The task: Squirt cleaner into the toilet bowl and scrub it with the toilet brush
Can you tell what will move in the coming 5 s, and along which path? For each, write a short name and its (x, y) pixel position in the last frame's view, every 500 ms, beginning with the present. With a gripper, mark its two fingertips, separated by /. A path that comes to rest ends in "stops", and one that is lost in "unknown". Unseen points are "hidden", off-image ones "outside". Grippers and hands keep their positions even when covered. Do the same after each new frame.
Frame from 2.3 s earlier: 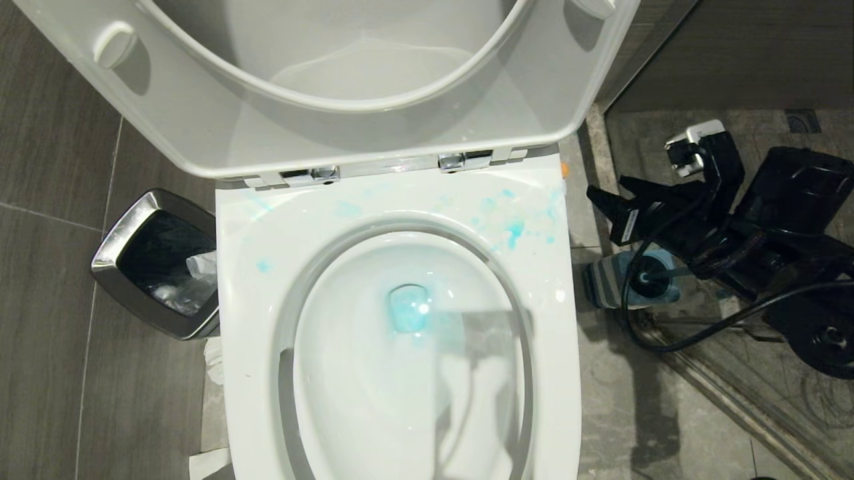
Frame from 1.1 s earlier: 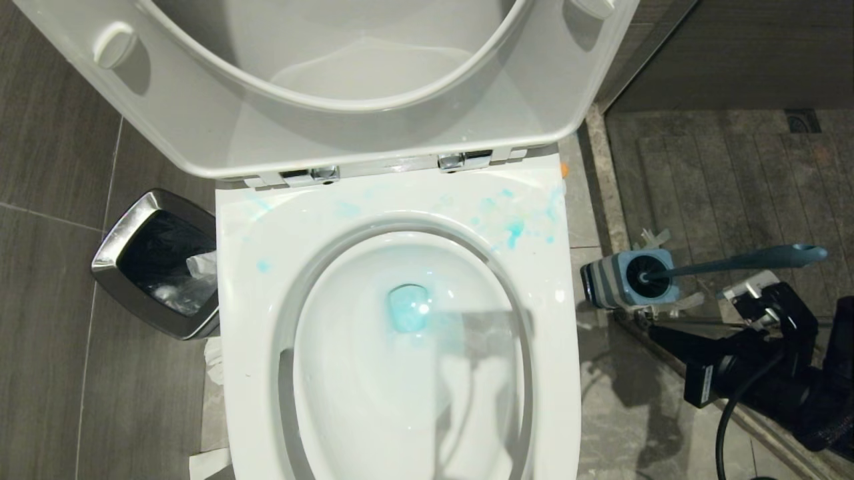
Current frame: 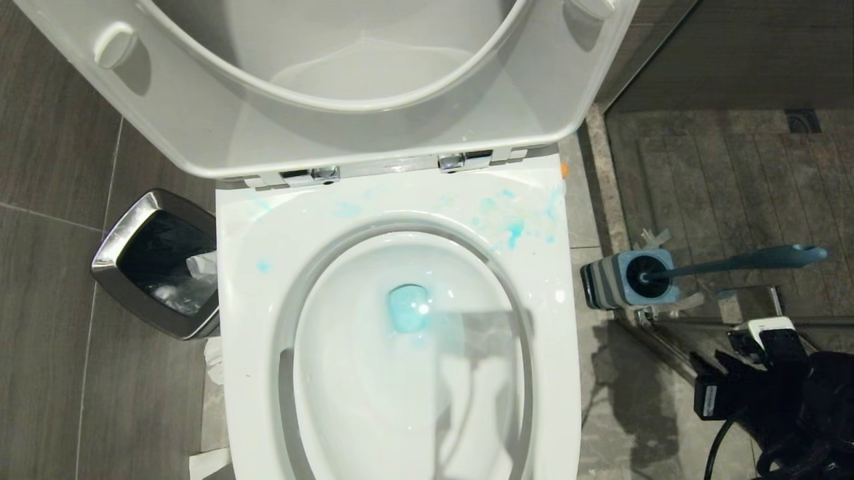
blue toilet brush with black bristles: (723, 265) (723, 265) (723, 265) (723, 265) (721, 258) (717, 249) (715, 245) (713, 241) (728, 234) (749, 218) (757, 181)
robot's right gripper: (695, 361)/(716, 360) (673, 363)/(730, 361) (656, 315)/(720, 307) (660, 277)/(728, 263) (650, 253)/(718, 237) (661, 239)/(695, 230) (677, 233)/(686, 231) (683, 247)/(692, 245) (719, 241)/(729, 238) (767, 205)/(778, 202) (801, 148)/(813, 146)

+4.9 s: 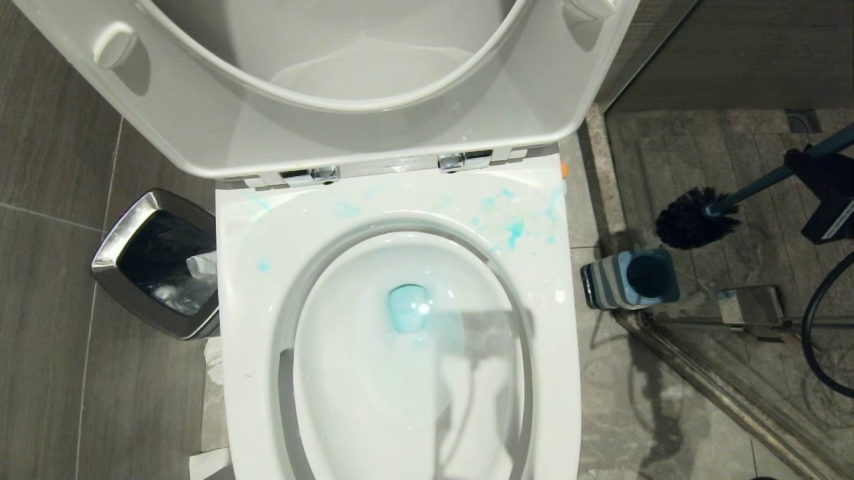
blue toilet brush with black bristles: (757, 187) (758, 165) (743, 133) (726, 103) (714, 101) (683, 106) (632, 119) (581, 132) (529, 169) (475, 218) (422, 267)
robot's right gripper: (795, 157)/(807, 155) (820, 117)/(832, 115) (806, 55)/(820, 53) (771, 43)/(785, 40) (760, 43)/(773, 41) (733, 52)/(747, 49) (679, 70)/(692, 67) (594, 95)/(607, 92) (506, 131)/(518, 127) (429, 210)/(439, 206) (407, 267)/(417, 263)

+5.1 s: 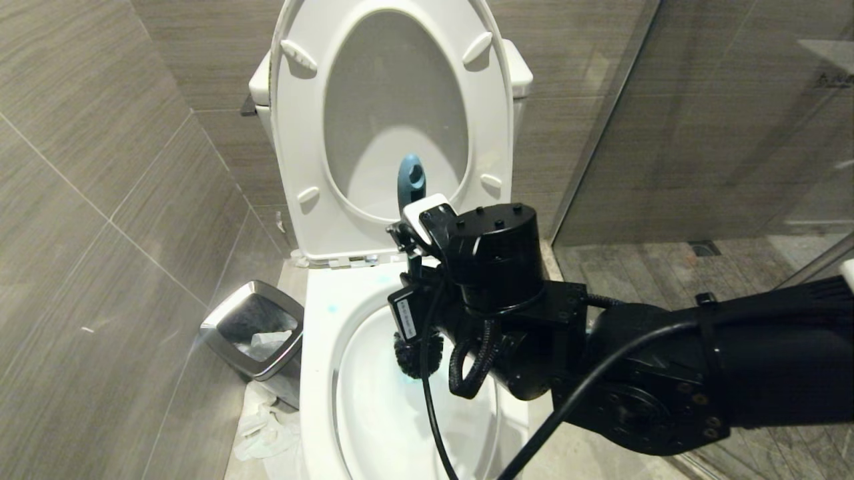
blue toilet brush with black bristles: (415, 273) (412, 287) (408, 300) (405, 309) (403, 302) (400, 295) (385, 292) (359, 292) (336, 331) (346, 379) (395, 411)
robot's right gripper: (408, 273)/(417, 269) (407, 290)/(414, 287) (399, 301)/(406, 299) (404, 310)/(410, 308) (397, 289)/(404, 287) (400, 289)/(407, 287) (391, 275)/(399, 273) (357, 286)/(364, 284) (332, 332)/(340, 328) (339, 374)/(348, 369) (392, 412)/(401, 406)

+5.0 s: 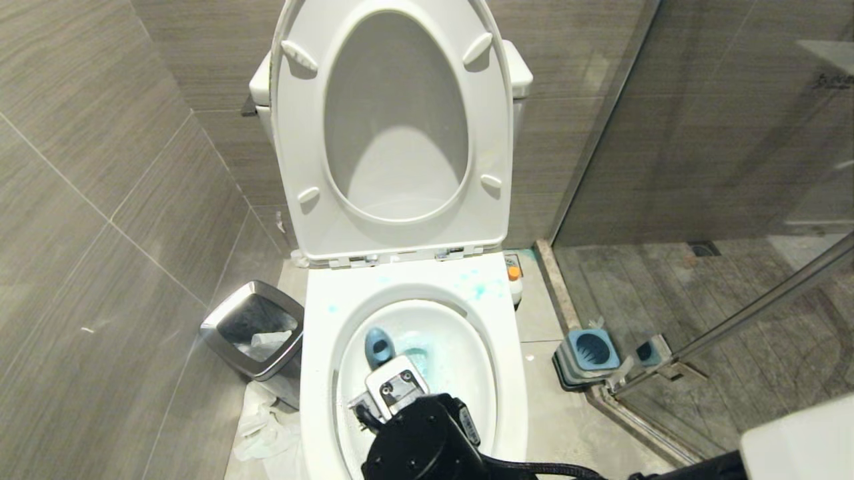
blue toilet brush with black bristles: (395, 411) (450, 378) (465, 324) (428, 285) (389, 292) (357, 329) (366, 373) (398, 415) (461, 377) (469, 326) (438, 289)
robot's right gripper: (392, 412)/(401, 406) (445, 372)/(454, 368) (463, 314)/(471, 312) (423, 279)/(430, 277) (382, 287)/(390, 284) (351, 318)/(358, 314) (343, 375)/(352, 370) (395, 417)/(404, 412) (458, 371)/(467, 367) (464, 319)/(472, 317) (432, 277)/(439, 275)

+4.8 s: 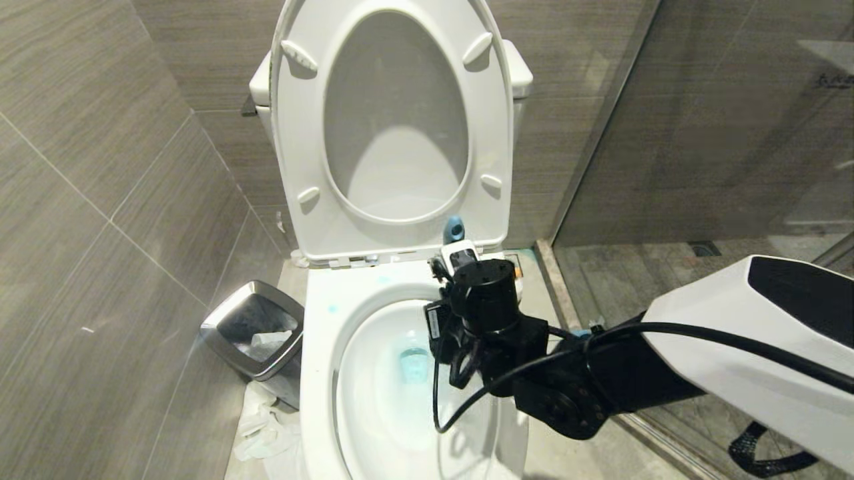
blue toilet brush with black bristles: (454, 297) (414, 278) (371, 284) (351, 327) (368, 365) (420, 384) (452, 339) (471, 304) (437, 303) (413, 313) (405, 295)
robot's right gripper: (446, 289)/(454, 287) (412, 270)/(418, 268) (369, 282)/(376, 279) (340, 329)/(348, 326) (360, 386)/(369, 382) (413, 384)/(422, 381) (466, 330)/(474, 328) (469, 290)/(477, 289) (429, 285)/(436, 284) (409, 310)/(415, 308) (397, 290)/(404, 289)

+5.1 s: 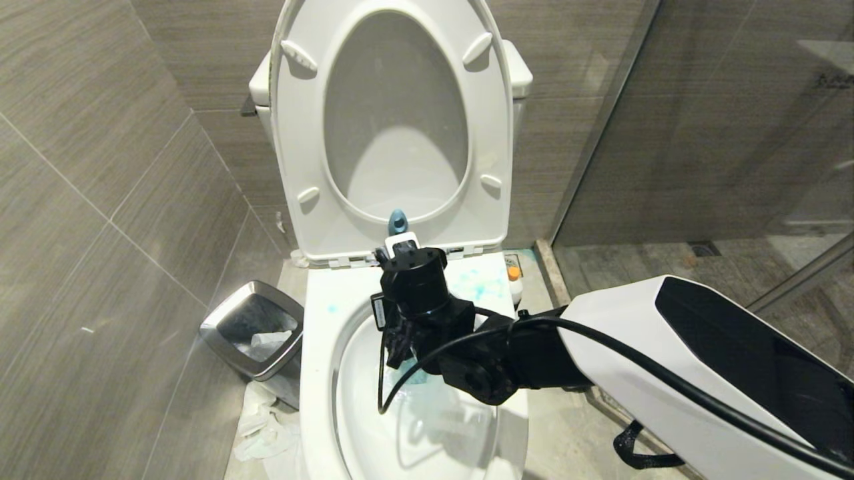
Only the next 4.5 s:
blue toilet brush with black bristles: (404, 285) (403, 304) (394, 319) (417, 265) (439, 181) (444, 165) (468, 167) (565, 158) (631, 199) (630, 249)
robot's right gripper: (397, 283)/(404, 281) (397, 300)/(404, 298) (389, 314)/(396, 312) (407, 275)/(416, 272) (429, 197)/(440, 193) (433, 181)/(444, 178) (449, 187)/(460, 183) (557, 166)/(568, 164) (630, 195)/(640, 195) (627, 245)/(635, 246)

